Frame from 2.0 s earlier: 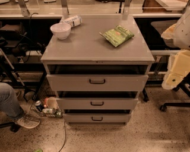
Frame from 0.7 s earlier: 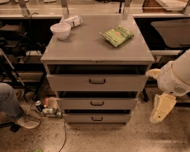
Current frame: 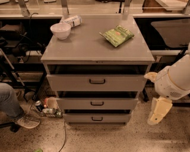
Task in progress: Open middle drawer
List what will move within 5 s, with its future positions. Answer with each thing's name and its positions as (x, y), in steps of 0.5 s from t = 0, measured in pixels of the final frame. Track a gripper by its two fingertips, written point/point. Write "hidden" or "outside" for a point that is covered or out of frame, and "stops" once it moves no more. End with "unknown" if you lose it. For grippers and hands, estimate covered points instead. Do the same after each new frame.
robot gripper: (145, 76)/(150, 123) (140, 85)/(144, 128) (137, 90)/(140, 130) (133, 93)/(135, 132) (123, 99)/(125, 134) (117, 102)/(117, 135) (116, 102)/(116, 135) (111, 100)/(112, 130) (111, 99)/(112, 129) (112, 97)/(112, 125) (111, 94)/(111, 121)

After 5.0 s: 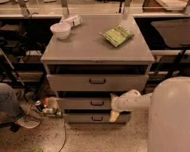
gray drawer with black handle: (97, 101) (97, 101) (97, 102) (97, 103) (97, 103) (97, 104) (97, 105) (97, 106) (97, 108) stops
robot gripper: (111, 94)/(111, 121) (110, 96)/(109, 116) (109, 96)/(108, 109) (109, 98)/(109, 108) (110, 100)/(109, 110) (110, 102)/(109, 112) (110, 103)/(110, 113) (111, 105)/(110, 115) (112, 109)/(111, 118) stops

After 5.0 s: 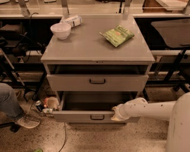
gray drawer with black handle: (97, 108) (97, 109) (97, 110) (97, 110) (97, 112) (96, 113) (96, 114) (96, 115) (96, 118) stops
robot gripper: (112, 109)/(111, 118) (112, 111)/(111, 121) (112, 113)/(112, 123) (112, 113)/(112, 123) (113, 116)/(112, 126) (114, 119)/(113, 130) (114, 121)/(114, 132) (115, 123)/(114, 134) (116, 127)/(115, 139) (116, 128)/(115, 140) (116, 129)/(115, 141)

